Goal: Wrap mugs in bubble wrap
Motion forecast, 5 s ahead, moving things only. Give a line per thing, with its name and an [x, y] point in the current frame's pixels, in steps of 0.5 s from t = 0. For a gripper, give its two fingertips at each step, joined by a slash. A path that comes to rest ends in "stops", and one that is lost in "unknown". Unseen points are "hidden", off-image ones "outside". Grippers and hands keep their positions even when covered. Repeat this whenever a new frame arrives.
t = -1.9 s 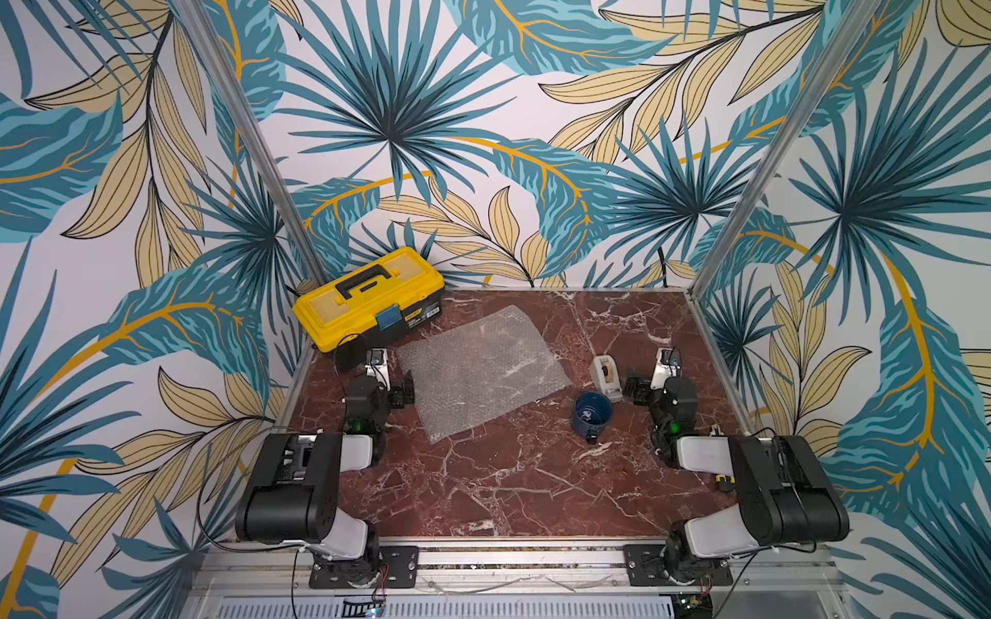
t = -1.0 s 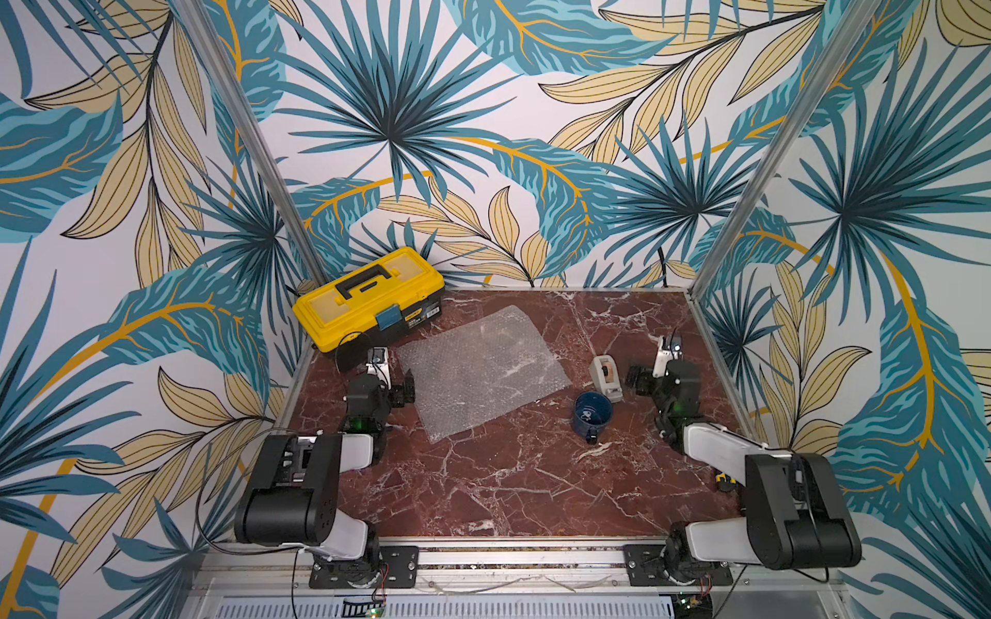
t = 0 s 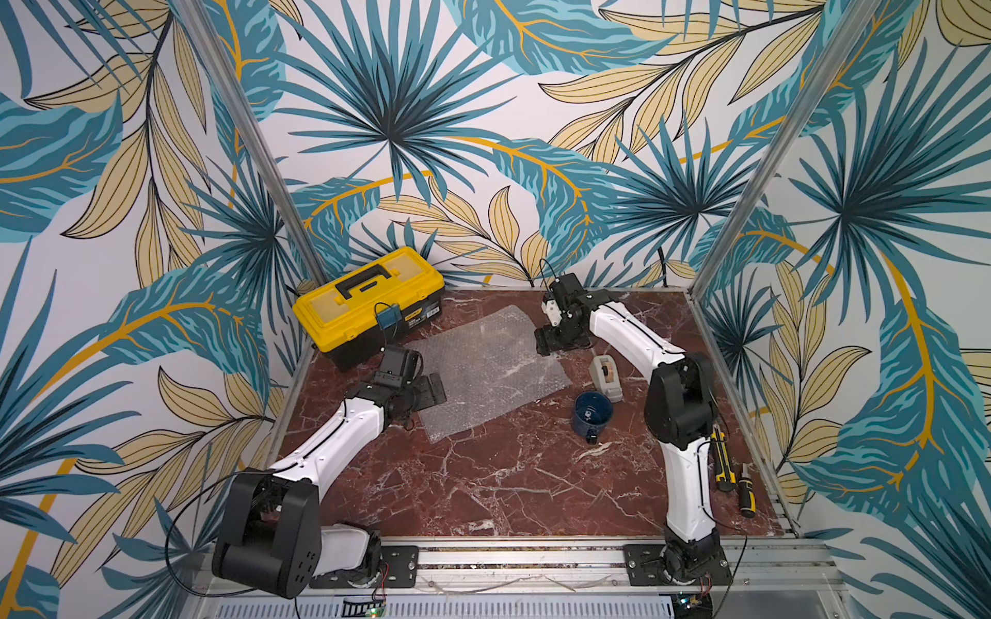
bubble wrap sheet: [482, 371] [484, 378] [477, 387] [466, 395] stops
blue mug: [592, 415] [592, 415] [592, 415] [592, 415] [592, 415] [591, 415] [584, 415] [540, 397] [493, 392] [468, 387] [468, 385]
left gripper: [438, 374]/[446, 399] [437, 373]/[444, 398] [435, 371]/[441, 396] [432, 368]/[438, 392] [434, 365]/[439, 390] [436, 363]/[440, 388] [437, 361]/[441, 387] [427, 363]/[433, 390] [419, 366]/[426, 395] stops
right gripper: [536, 334]/[540, 353] [541, 357]/[546, 373] [539, 374]/[544, 392] [541, 379]/[545, 403] [569, 392]/[574, 410] [592, 403]/[597, 415] [590, 405]/[595, 413] [547, 387]/[551, 396] [498, 381]/[503, 389] [473, 377]/[478, 384] [471, 376]/[475, 384]

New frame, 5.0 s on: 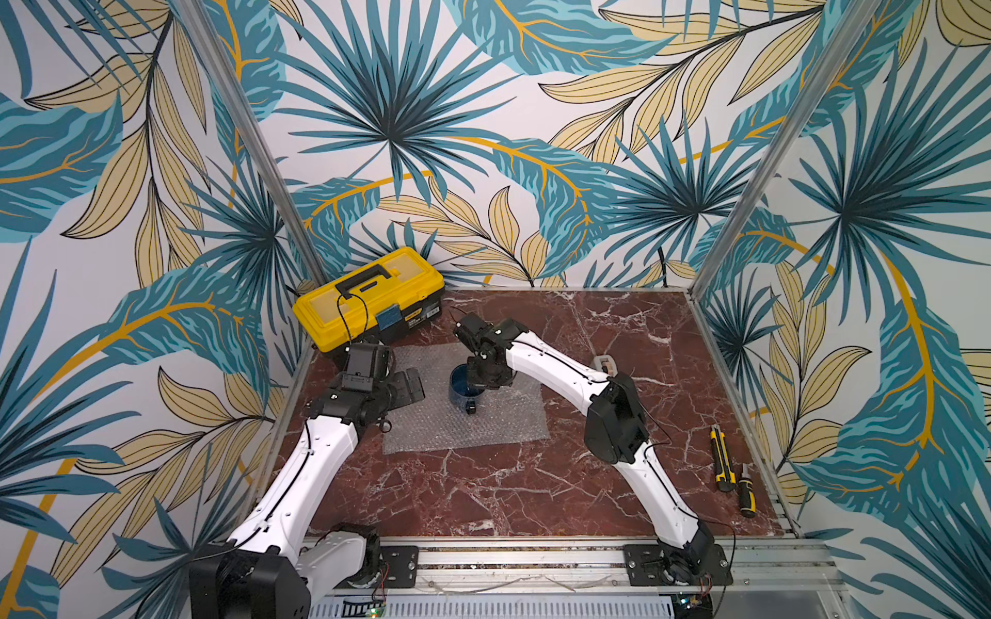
bubble wrap sheet: [466, 395] [466, 395] [466, 395] [466, 395] [473, 397] [494, 407] [481, 407] [478, 408] [474, 410] stops
blue mug: [468, 385] [468, 387] [465, 384] [465, 384] [473, 387] [495, 398] stops
left gripper: [417, 368]/[424, 398] [417, 368]/[424, 398] [417, 370]/[424, 398] [417, 371]/[424, 399] [419, 373]/[425, 400] [444, 387]/[447, 415] [479, 395]/[477, 424] [498, 397]/[493, 425] [506, 394]/[501, 422] [504, 390]/[500, 418] [495, 385]/[492, 412]
right gripper: [471, 376]/[475, 384] [477, 370]/[478, 388] [516, 396]/[517, 418] [528, 406]/[531, 420] [538, 417]/[540, 426] [558, 427]/[559, 435] [534, 394]/[536, 401] [505, 382]/[508, 389] [498, 379]/[501, 385] [506, 372]/[507, 385] [507, 375]/[507, 394]

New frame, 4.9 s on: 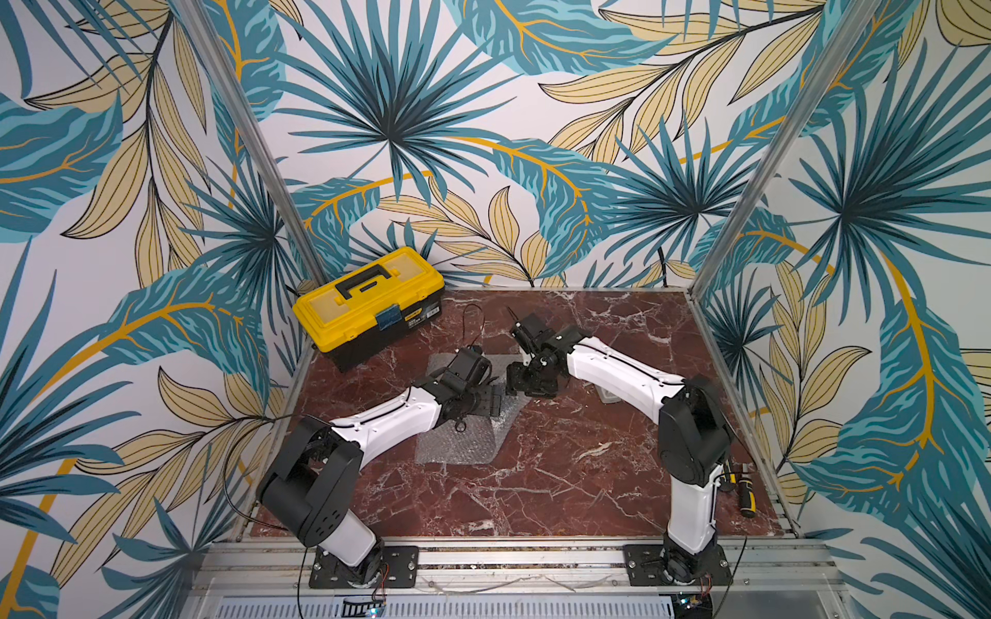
left gripper: [502, 388]/[499, 416] [467, 369]/[468, 395] [444, 350]/[448, 373] [448, 355]/[450, 370] [454, 351]/[455, 361] [468, 361]/[468, 368] [488, 379]/[488, 386] [503, 393]/[503, 401] stops

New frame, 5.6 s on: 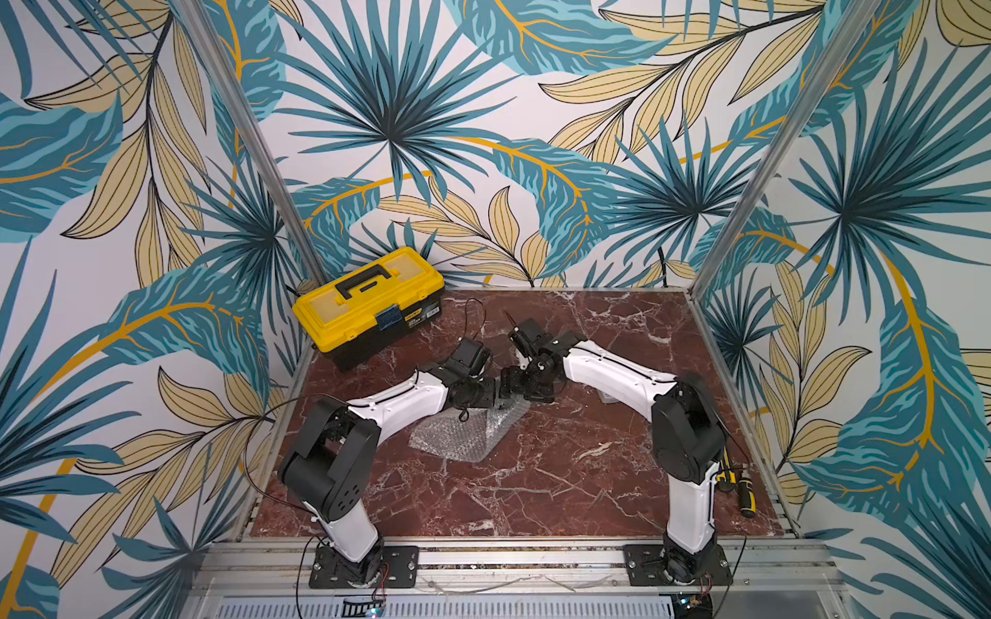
right gripper: [506, 379]/[508, 396] [538, 345]/[533, 365] [545, 339]/[543, 353] [547, 350]/[546, 359] [534, 362]/[535, 369] [514, 380]/[516, 386] [504, 392]/[506, 400] [501, 393]/[504, 401] [500, 393]/[503, 401] [511, 388]/[509, 402] [518, 378]/[514, 390]

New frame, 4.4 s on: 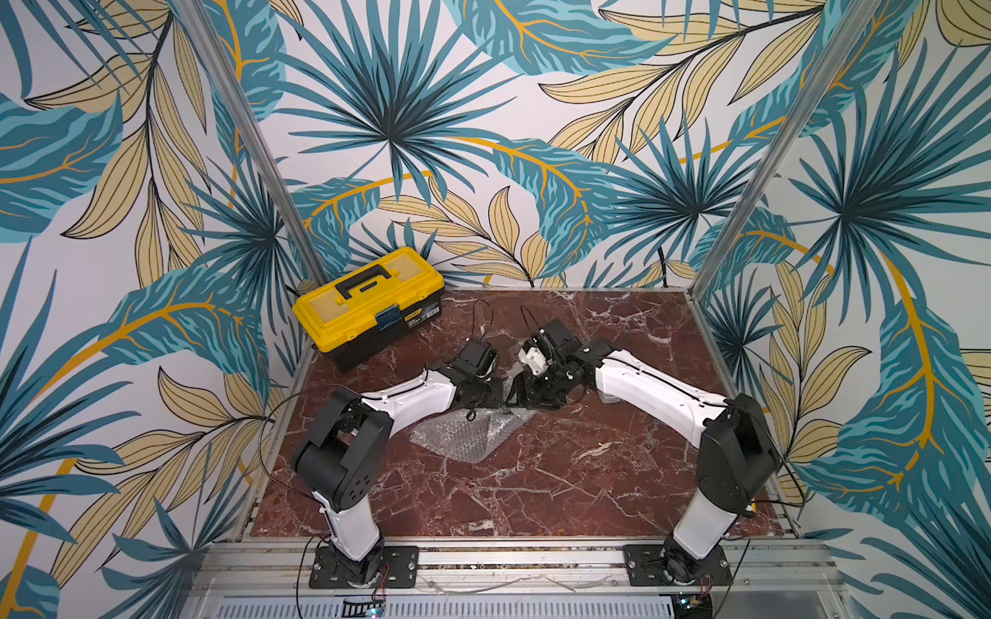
bubble wrap sheet: [474, 419] [476, 418] [476, 419] [474, 419] [474, 419] [474, 419] [475, 419] [479, 419] [491, 416] [500, 416] [502, 415]
left gripper: [502, 395]/[502, 402] [502, 395]/[502, 402] [502, 395]/[502, 402] [501, 383]/[498, 400] [470, 383]/[470, 406] [432, 418]/[434, 441] [428, 411]/[431, 429] [431, 412]/[432, 422] [461, 405]/[461, 412] [495, 397]/[495, 403] [505, 395]/[505, 402]

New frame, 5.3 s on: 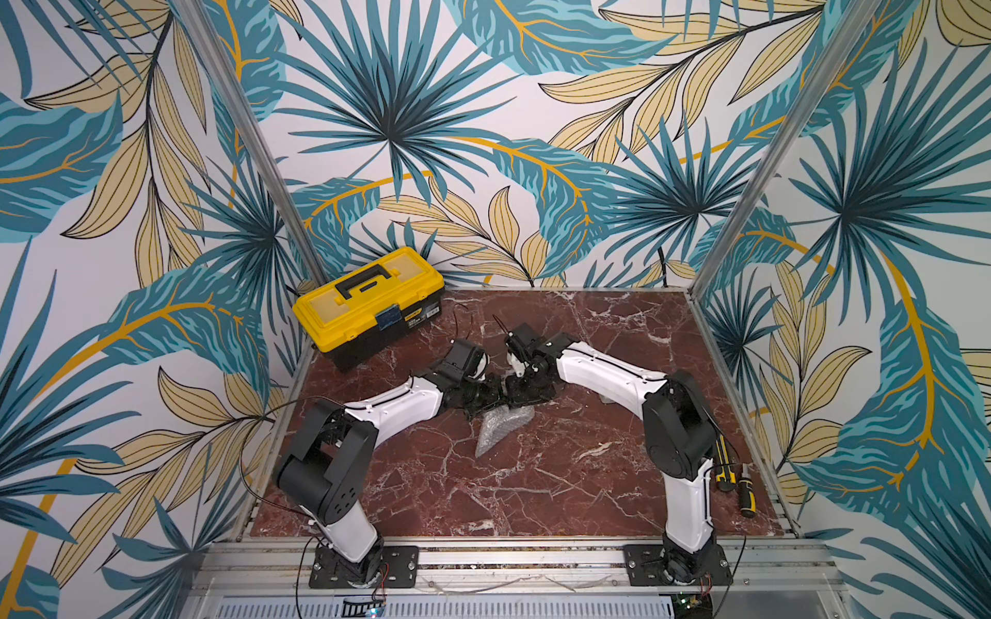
left gripper: [506, 396]/[506, 402] [507, 395]/[507, 401] [508, 395]/[508, 401] [509, 395]/[508, 402] [509, 395]/[507, 402] [504, 391]/[503, 401] [496, 381]/[495, 397] [489, 383]/[489, 400] [494, 393]/[493, 412] stops

